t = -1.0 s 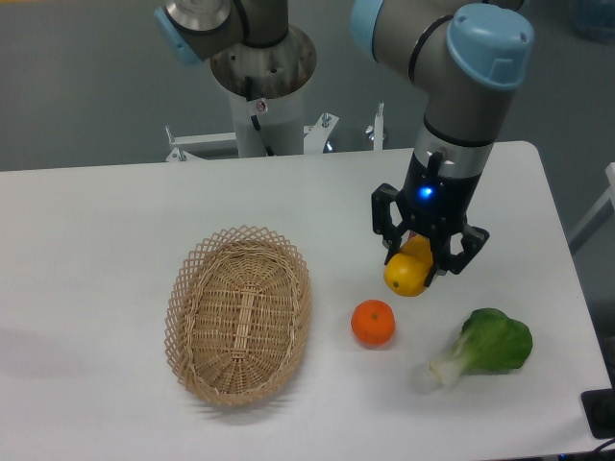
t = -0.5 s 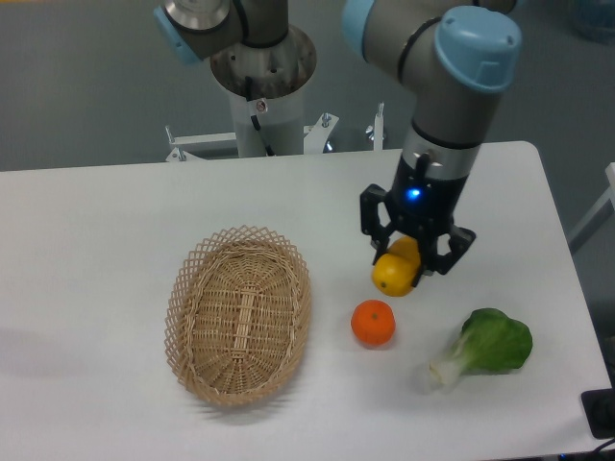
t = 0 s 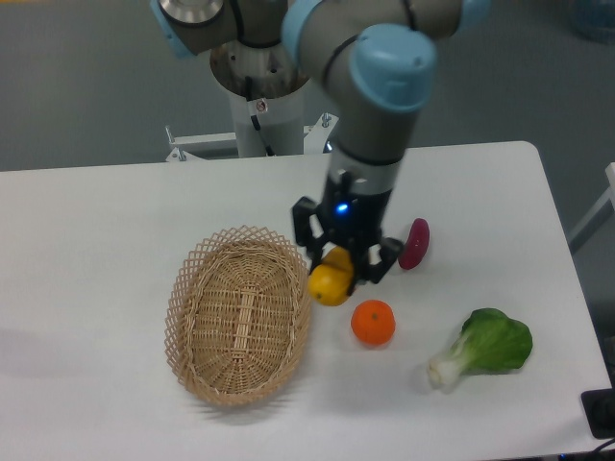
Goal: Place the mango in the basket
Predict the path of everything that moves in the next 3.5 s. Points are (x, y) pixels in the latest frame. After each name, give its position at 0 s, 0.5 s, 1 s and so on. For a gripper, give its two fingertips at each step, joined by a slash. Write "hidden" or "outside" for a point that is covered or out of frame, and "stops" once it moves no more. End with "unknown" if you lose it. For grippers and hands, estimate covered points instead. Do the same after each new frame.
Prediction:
yellow mango: (333, 275) (265, 308) (239, 327) (230, 321) (224, 329) stops
gripper: (345, 287)/(317, 273) (283, 316)/(257, 304) (243, 349)/(220, 339) (231, 339)/(212, 326) (234, 347)/(196, 320) (258, 364)/(212, 339) (363, 334)/(307, 310) (443, 288)/(389, 256)

